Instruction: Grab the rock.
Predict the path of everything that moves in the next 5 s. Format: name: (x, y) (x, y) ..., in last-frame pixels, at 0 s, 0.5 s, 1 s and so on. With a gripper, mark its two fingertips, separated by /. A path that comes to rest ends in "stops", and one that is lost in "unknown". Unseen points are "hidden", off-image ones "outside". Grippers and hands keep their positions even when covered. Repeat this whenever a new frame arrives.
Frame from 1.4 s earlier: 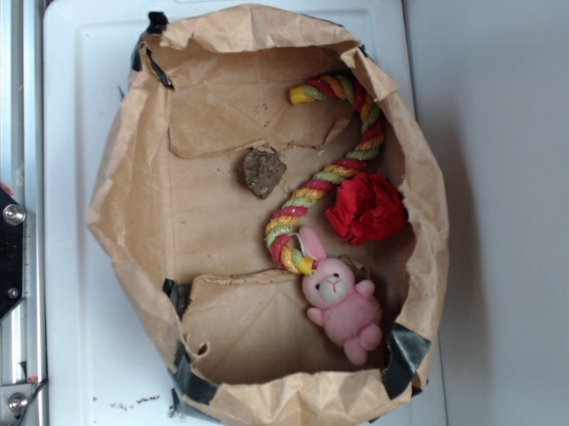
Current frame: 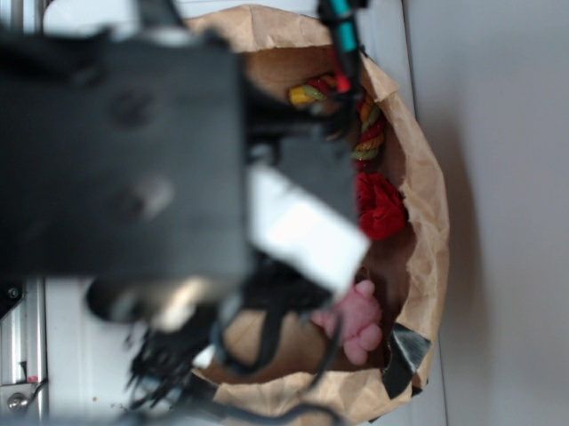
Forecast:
black robot gripper: (200, 120)/(182, 262) (264, 105)/(247, 225) (281, 111)/(263, 220) (284, 113)/(266, 219) (289, 102)/(276, 193) (273, 79)/(252, 171) (256, 87)/(236, 178) (243, 100)/(226, 188) (244, 106)/(229, 193) (251, 106)/(227, 193) (255, 114)/(230, 198)

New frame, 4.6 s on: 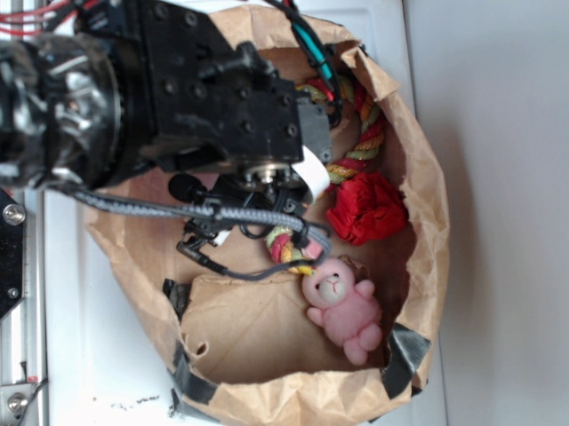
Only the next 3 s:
black robot gripper: (252, 106)/(227, 193) (255, 115)/(230, 199) (270, 126)/(251, 204) (273, 132)/(257, 204) (266, 143)/(254, 194) (249, 137)/(239, 182) (229, 116)/(224, 169)

